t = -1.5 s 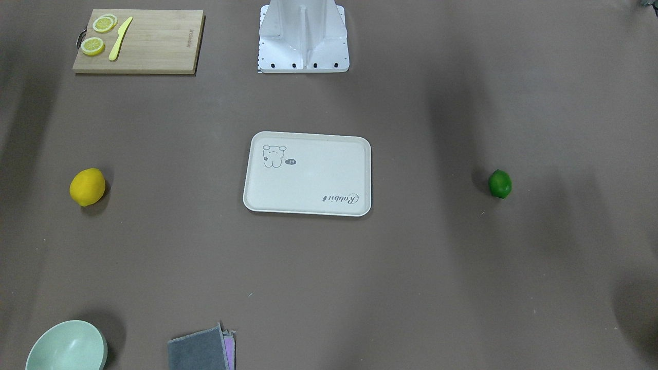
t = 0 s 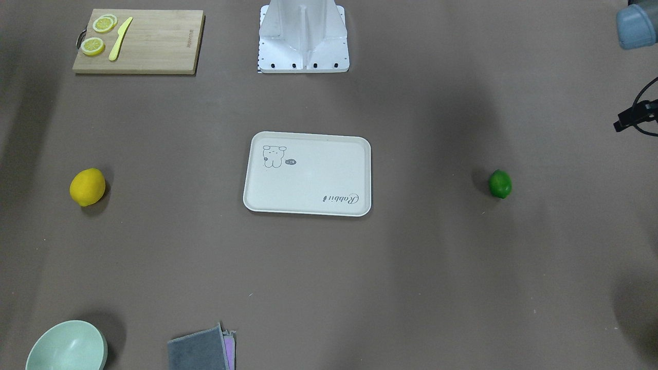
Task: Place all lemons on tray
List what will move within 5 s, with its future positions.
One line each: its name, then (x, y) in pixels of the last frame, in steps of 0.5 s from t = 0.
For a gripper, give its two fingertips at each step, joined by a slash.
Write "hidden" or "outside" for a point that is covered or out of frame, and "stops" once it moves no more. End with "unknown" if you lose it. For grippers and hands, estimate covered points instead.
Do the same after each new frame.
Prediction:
yellow lemon: (87, 187) (87, 187) (87, 187) (87, 187) (87, 187) (87, 187) (88, 187) (88, 187) (132, 191) (191, 196) (241, 196)
green lemon: (500, 184) (500, 184) (500, 184) (500, 184) (500, 184) (499, 184) (497, 185) (494, 186) (489, 180) (484, 172) (473, 165)
robot's left gripper: (655, 122)/(617, 128) (593, 159)/(555, 168) (556, 167)/(519, 176) (541, 162)/(507, 171) (516, 164)/(484, 171) (512, 173)/(480, 178) (508, 177)/(479, 180) (500, 179)/(484, 180) (497, 170)/(481, 171) (494, 157)/(477, 158) (483, 157)/(464, 159)
robot's right gripper: outside outside outside (33, 164)/outside (72, 180)/(33, 178) (95, 186)/(57, 185) (105, 189)/(67, 188) (106, 188)/(79, 188) (111, 187)/(85, 188) (175, 192)/(148, 196) (268, 197)/(242, 202)

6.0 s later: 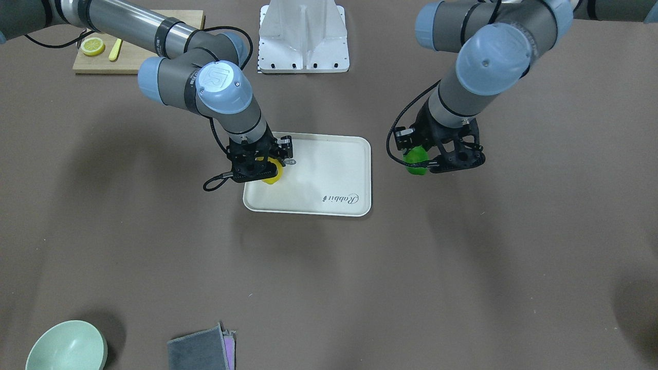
green lemon: (416, 160) (389, 160) (363, 161) (357, 169) (351, 177) (345, 186) stops
robot's left gripper: (423, 149)/(405, 152) (392, 143)/(374, 146) (370, 152)/(352, 154) (357, 172)/(340, 174) (355, 174)/(336, 176) (376, 161)/(340, 165) (471, 143)/(433, 142) (589, 131)/(549, 128) (647, 112)/(608, 109) outside/(656, 95) outside
robot's right gripper: (284, 167)/(260, 171) (288, 159)/(254, 165) (222, 183)/(182, 185) (35, 208)/outside outside outside outside outside stops

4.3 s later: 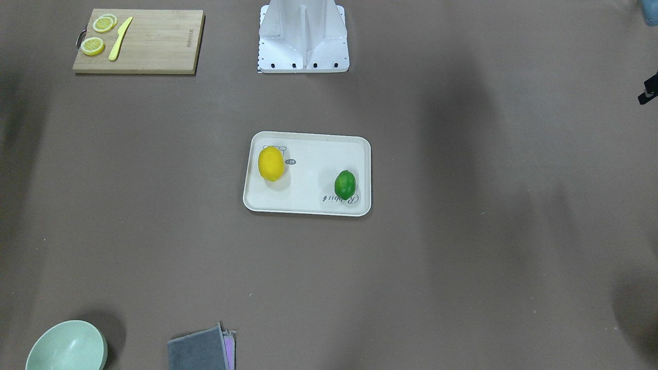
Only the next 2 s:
robot's left gripper: outside/(641, 102) outside outside stops

